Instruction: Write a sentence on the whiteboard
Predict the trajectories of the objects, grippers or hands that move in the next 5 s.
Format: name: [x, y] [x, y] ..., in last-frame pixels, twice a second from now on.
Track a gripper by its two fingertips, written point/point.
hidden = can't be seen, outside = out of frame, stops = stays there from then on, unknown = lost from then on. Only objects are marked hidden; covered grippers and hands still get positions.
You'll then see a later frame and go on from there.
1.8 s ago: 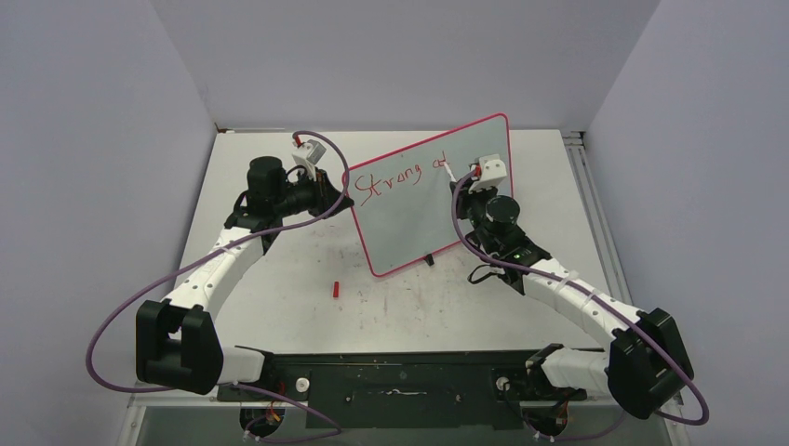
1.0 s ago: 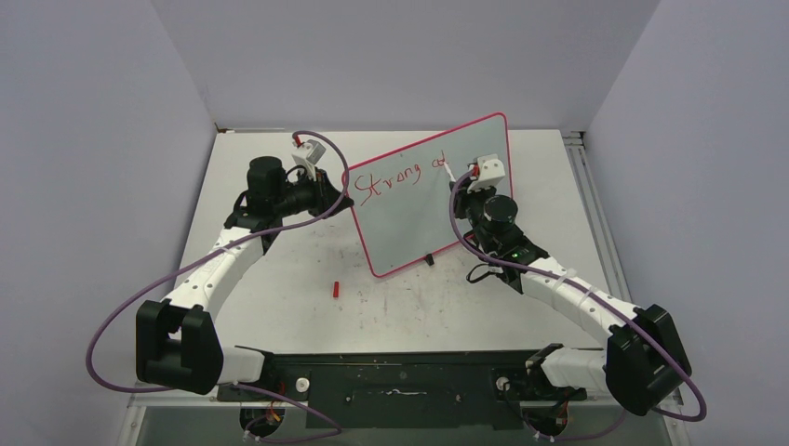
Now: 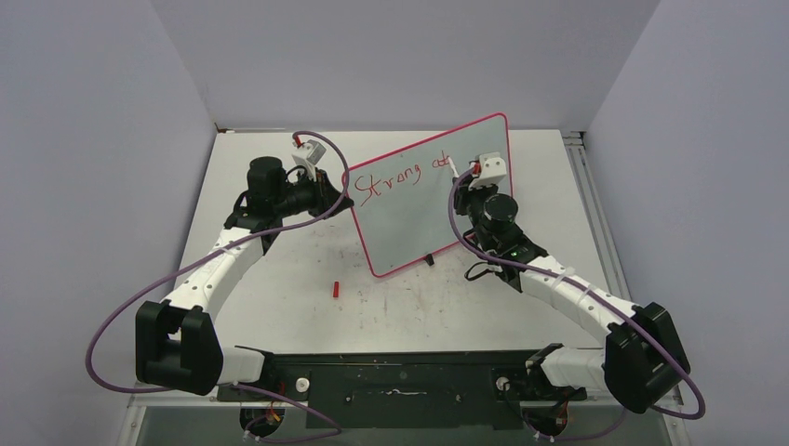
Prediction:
white marker with red tip: [456, 174] [471, 165] [477, 177] [487, 171] [474, 172] [465, 155] [462, 152] [460, 154] [461, 162] stops
robot's right gripper: [456, 178]/[463, 176] [472, 172]/[478, 171] [478, 183]/[484, 182] [487, 177]/[493, 176] [475, 178]/[481, 177] [467, 160]/[472, 158] [463, 156]/[469, 154] [461, 159]/[467, 157] [462, 174]/[468, 172] [462, 171]/[468, 169] [464, 166]/[470, 165]

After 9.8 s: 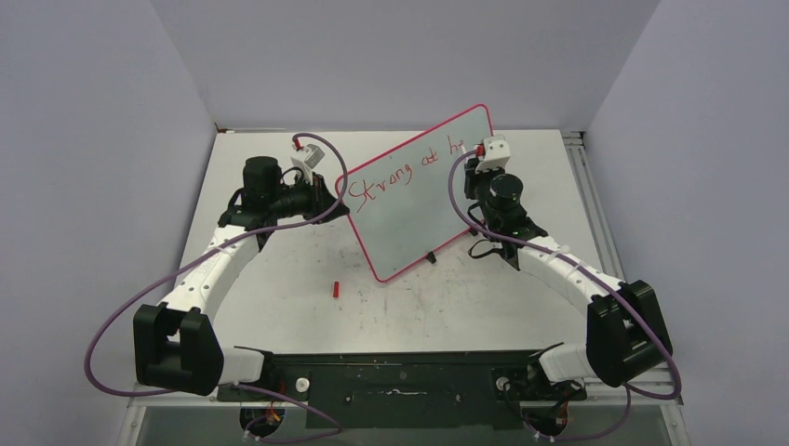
white marker with red tip: [467, 159] [468, 162] [469, 163] [475, 161] [489, 159] [491, 162] [487, 159] [478, 153] stops
robot's right gripper: [467, 165]/[473, 164] [467, 169]/[473, 168] [469, 169]/[475, 168] [473, 166]/[479, 165] [489, 162]/[496, 161] [501, 164]/[507, 163] [487, 164]/[493, 163] [477, 159]/[483, 158] [479, 156]/[484, 155] stops

